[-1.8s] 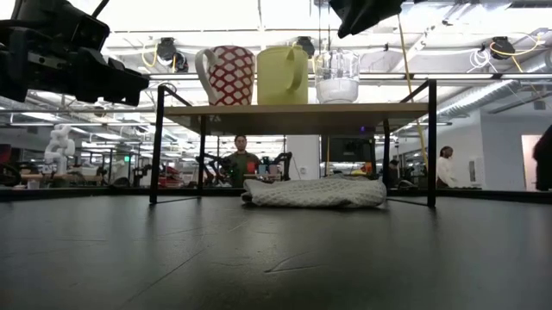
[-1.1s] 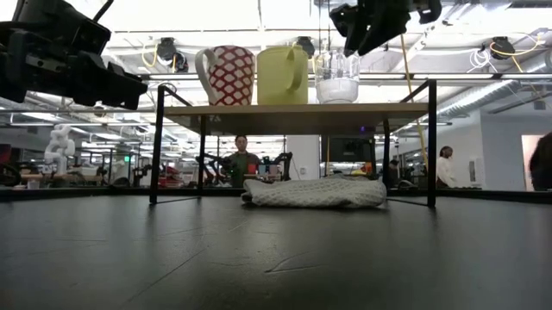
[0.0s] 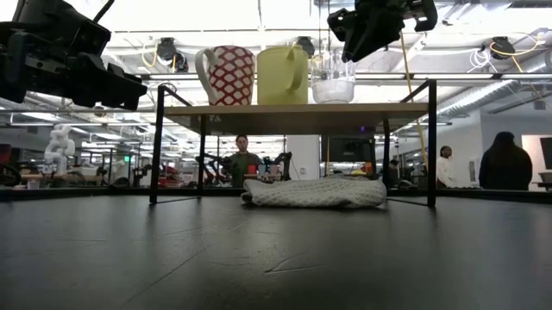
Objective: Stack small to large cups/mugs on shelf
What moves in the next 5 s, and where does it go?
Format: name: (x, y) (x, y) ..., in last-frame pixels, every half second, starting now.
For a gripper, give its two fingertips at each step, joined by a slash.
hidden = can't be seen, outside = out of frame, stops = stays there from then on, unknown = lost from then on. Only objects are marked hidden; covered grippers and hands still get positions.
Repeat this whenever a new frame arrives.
clear glass mug: (333, 77) (336, 78) (334, 79) (345, 80) (362, 77) (372, 75) (366, 73) (369, 76) stops
right gripper: (354, 61)/(344, 62) (349, 62)/(346, 60) (349, 66)/(346, 64) (361, 68)/(358, 65) (377, 59)/(375, 56) (386, 53)/(384, 51) (380, 49)/(378, 47) (383, 54)/(380, 52) (384, 55)/(381, 52) (385, 55)/(382, 52) (381, 57)/(378, 55)

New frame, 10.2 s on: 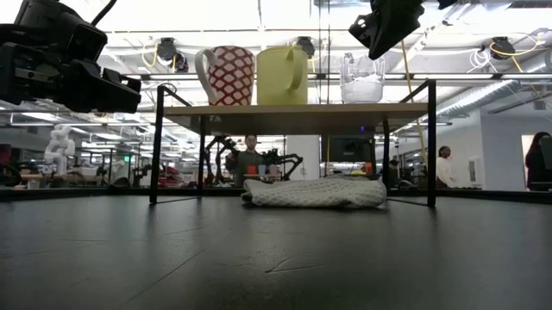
left gripper: (141, 97)/(135, 108) (141, 97)/(135, 108) (141, 97)/(135, 108) (140, 97)/(135, 108) (138, 95)/(135, 106) (139, 86)/(136, 98) (141, 72)/(135, 89) (141, 57)/(132, 81) (122, 35)/(118, 65) (104, 33)/(106, 63) (117, 38)/(105, 62)
right gripper: (373, 59)/(369, 57) (373, 61)/(369, 59) (373, 64)/(370, 61) (372, 54)/(369, 52) (367, 49)/(363, 46) outside outside outside (475, 0)/(472, 19) (485, 4)/(483, 32) (476, 8)/(474, 41)

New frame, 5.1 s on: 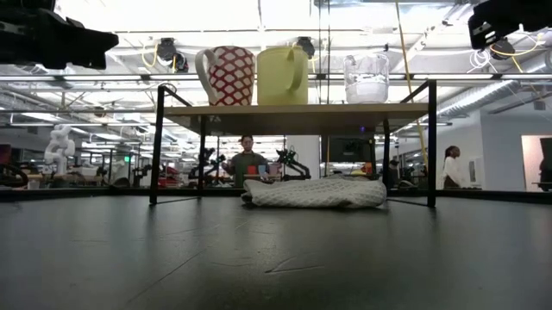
left gripper: (118, 39)/(105, 62) (116, 43)/(105, 64) (115, 47)/(105, 66) (111, 51)/(103, 71) (119, 56)/(103, 71) (126, 63)/(103, 75) (124, 72)/(103, 85) stops
right gripper: (474, 9)/(473, 42) (447, 28)/(452, 69) (446, 61)/(446, 94) (455, 64)/(447, 99) (460, 61)/(447, 98) (461, 59)/(447, 97) (458, 58)/(446, 95) (457, 52)/(446, 90) stops

